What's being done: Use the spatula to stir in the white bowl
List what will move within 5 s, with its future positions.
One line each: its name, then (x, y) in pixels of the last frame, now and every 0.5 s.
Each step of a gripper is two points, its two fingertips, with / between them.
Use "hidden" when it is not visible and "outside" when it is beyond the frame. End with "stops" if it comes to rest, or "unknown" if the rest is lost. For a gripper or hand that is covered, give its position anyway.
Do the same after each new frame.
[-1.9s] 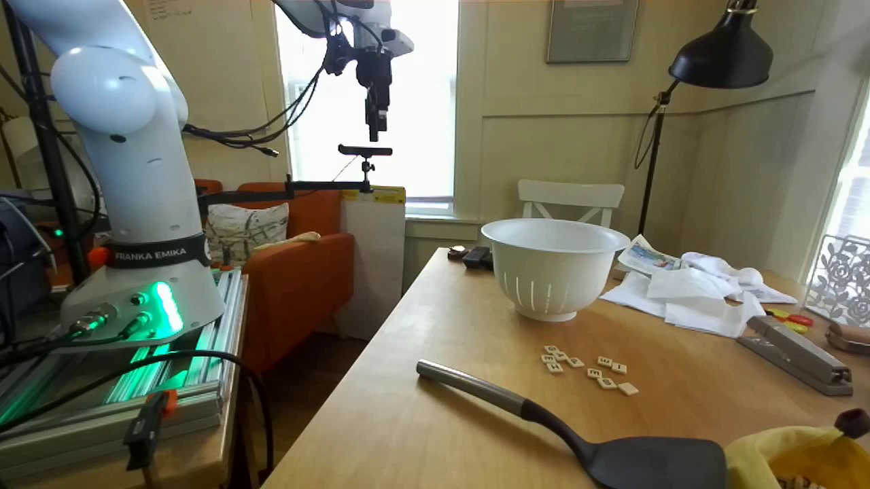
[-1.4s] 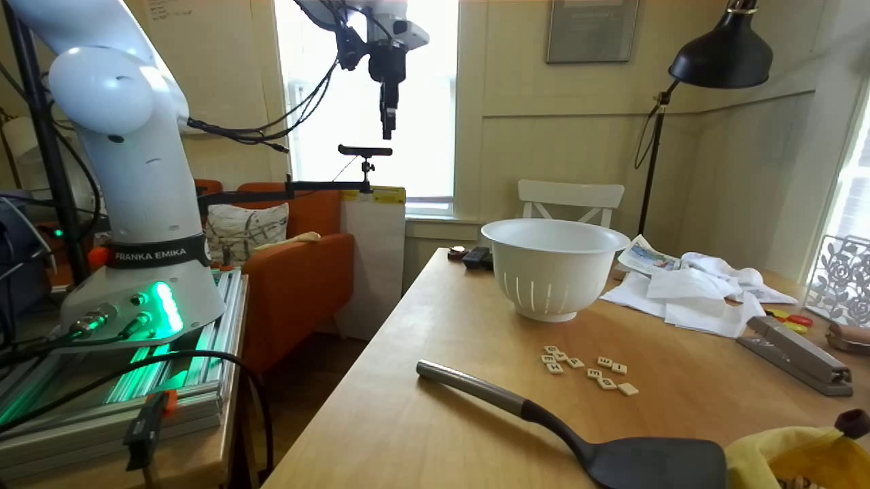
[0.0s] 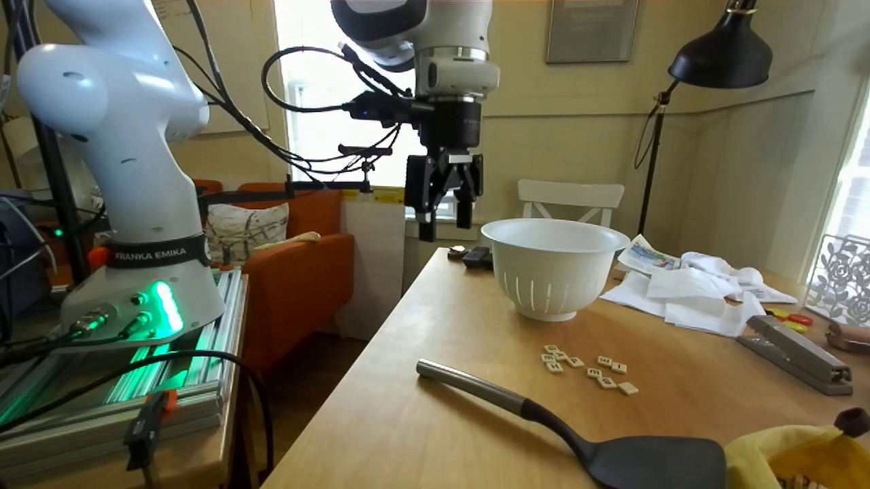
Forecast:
black spatula with metal handle: (572, 432) (572, 432) (572, 432) (572, 432) (572, 432) (572, 432) (572, 432) (572, 432) (572, 432) (572, 431) (557, 386)
gripper: (430, 241)/(464, 230) (426, 258)/(466, 247) (465, 303)/(517, 283) (493, 369)/(540, 337) (486, 379)/(531, 348) (468, 384)/(510, 351) (477, 398)/(513, 357) (487, 412)/(516, 368) (493, 419)/(515, 382) (502, 417)/(510, 403) (494, 389)/(500, 378)

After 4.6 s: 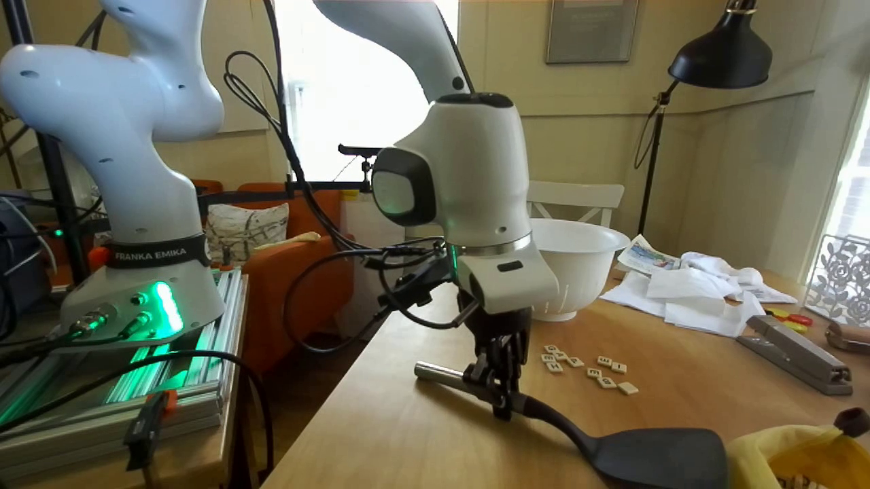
black spatula with metal handle: (571, 429) (550, 372) (485, 259) (463, 202) (440, 144) (442, 147) (451, 156) (472, 171) (485, 180) (490, 193) (504, 211)
gripper: (503, 416)/(510, 404) (489, 368)/(494, 357) (439, 263)/(443, 254) (414, 184)/(417, 177) (409, 143)/(414, 137) (411, 150)/(416, 143) (425, 155)/(427, 148) (452, 170)/(456, 163) (462, 177)/(468, 170) (466, 188)/(471, 181) (486, 203)/(493, 198)

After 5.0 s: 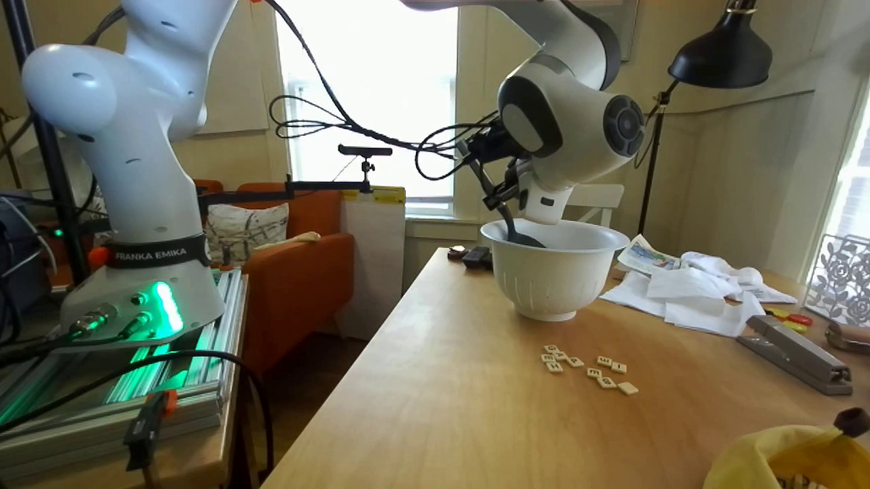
black spatula with metal handle: (504, 211) (526, 220) (542, 225) (527, 229) (526, 227) (540, 229) (545, 235) (535, 234) (537, 233) (550, 235) (551, 240)
white colander bowl: (553, 268) (553, 268) (553, 268) (553, 268) (553, 268) (561, 269) (567, 270) (568, 270) (571, 272) (577, 274) (582, 274)
gripper: (486, 203)/(493, 198) (509, 213)/(517, 210) (529, 209)/(539, 206) (513, 207)/(523, 205) (511, 204)/(520, 203) (526, 214)/(536, 212) (529, 217)/(538, 214) (519, 210)/(529, 207) (521, 212)/(531, 211) (535, 224)/(545, 221) (535, 223)/(544, 219)

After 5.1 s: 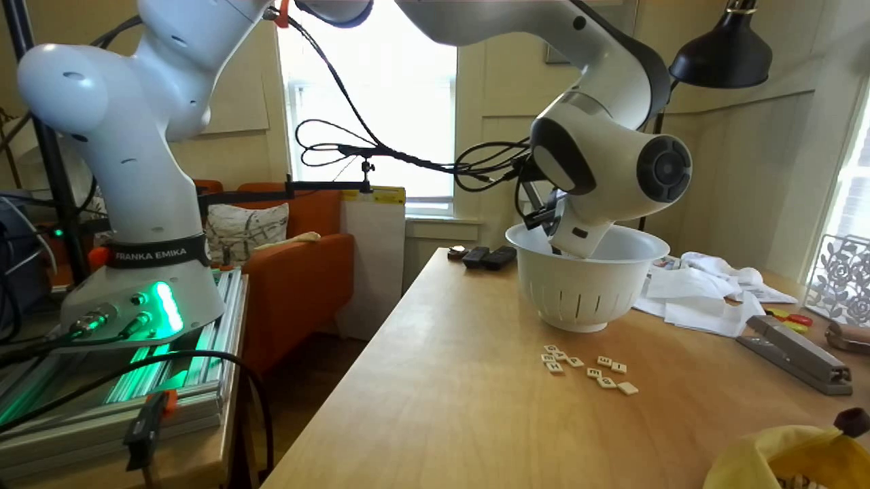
black spatula with metal handle: (551, 240) (534, 239) (536, 238) (542, 239) (538, 227) (515, 192) (493, 158) (456, 149) (438, 155) (441, 166) (459, 185)
gripper: (533, 222)/(542, 218) (516, 213)/(526, 211) (520, 220)/(529, 219) (533, 231)/(542, 229) (528, 224)/(538, 221) (533, 174)/(542, 170) (483, 136)/(491, 130) (426, 145)/(430, 139) (413, 155)/(416, 149) (420, 169)/(421, 163) (441, 191)/(437, 186)

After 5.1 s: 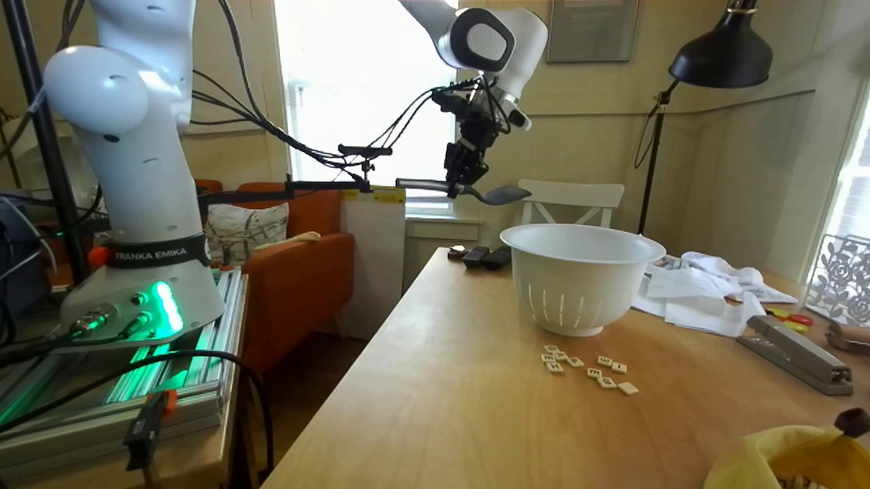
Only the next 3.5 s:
black spatula with metal handle: (465, 190) (501, 216) (502, 232) (498, 239) (495, 255) (496, 271) (498, 276) (499, 278)
gripper: (451, 198)/(447, 194) (492, 227)/(485, 225) (494, 243)/(487, 241) (492, 251)/(485, 249) (482, 268)/(477, 265) (480, 283)/(474, 280) (486, 269)/(468, 261) (467, 222)/(448, 216)

